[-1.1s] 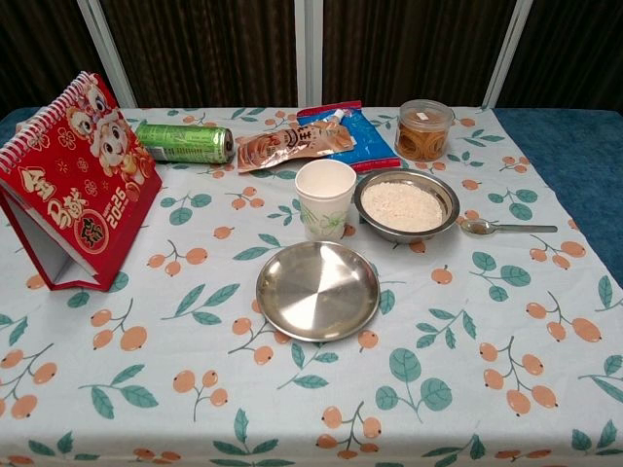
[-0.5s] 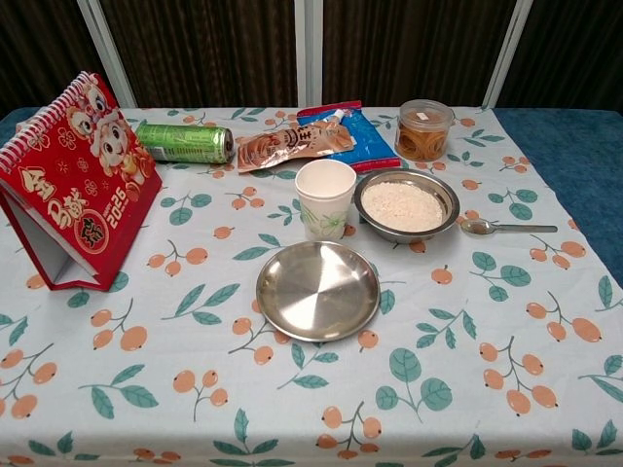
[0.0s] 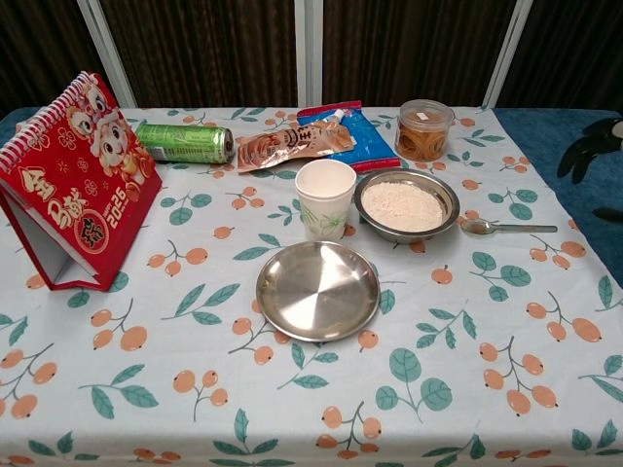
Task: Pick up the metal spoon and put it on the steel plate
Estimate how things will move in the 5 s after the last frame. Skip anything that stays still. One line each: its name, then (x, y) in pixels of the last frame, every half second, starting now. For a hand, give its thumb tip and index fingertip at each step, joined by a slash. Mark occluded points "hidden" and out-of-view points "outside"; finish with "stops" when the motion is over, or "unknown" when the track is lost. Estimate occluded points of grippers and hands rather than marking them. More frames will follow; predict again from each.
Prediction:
metal spoon: (507, 228) (507, 228) (507, 228) (507, 228) (507, 228) (509, 225) (519, 173) (463, 172) (429, 186) (423, 191) (443, 171)
five-fingered robot hand: (595, 212)/(561, 174) (545, 228)/(524, 205) (532, 233)/(517, 216) (527, 234)/(515, 220) (526, 236)/(514, 223) (526, 234)/(518, 222) (541, 177)/(530, 167) (490, 166)/(475, 159) (454, 174)/(439, 170) (446, 182)/(434, 177) (469, 170)/(456, 162)

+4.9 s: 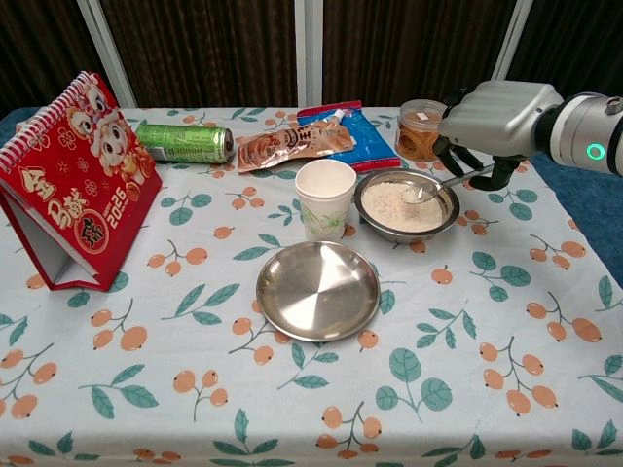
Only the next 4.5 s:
metal spoon: (446, 184) (433, 122) (359, 146) (337, 159) (327, 159) (336, 142) (324, 183) (319, 256) (319, 279) (317, 271)
five-fingered robot hand: (472, 182)/(458, 174) (458, 125)/(446, 114) (387, 141)/(373, 133) (366, 132)/(349, 130) (348, 139)/(332, 137) (355, 126)/(338, 123) (357, 163)/(341, 159) (350, 230)/(329, 222) (353, 227)/(307, 204) outside

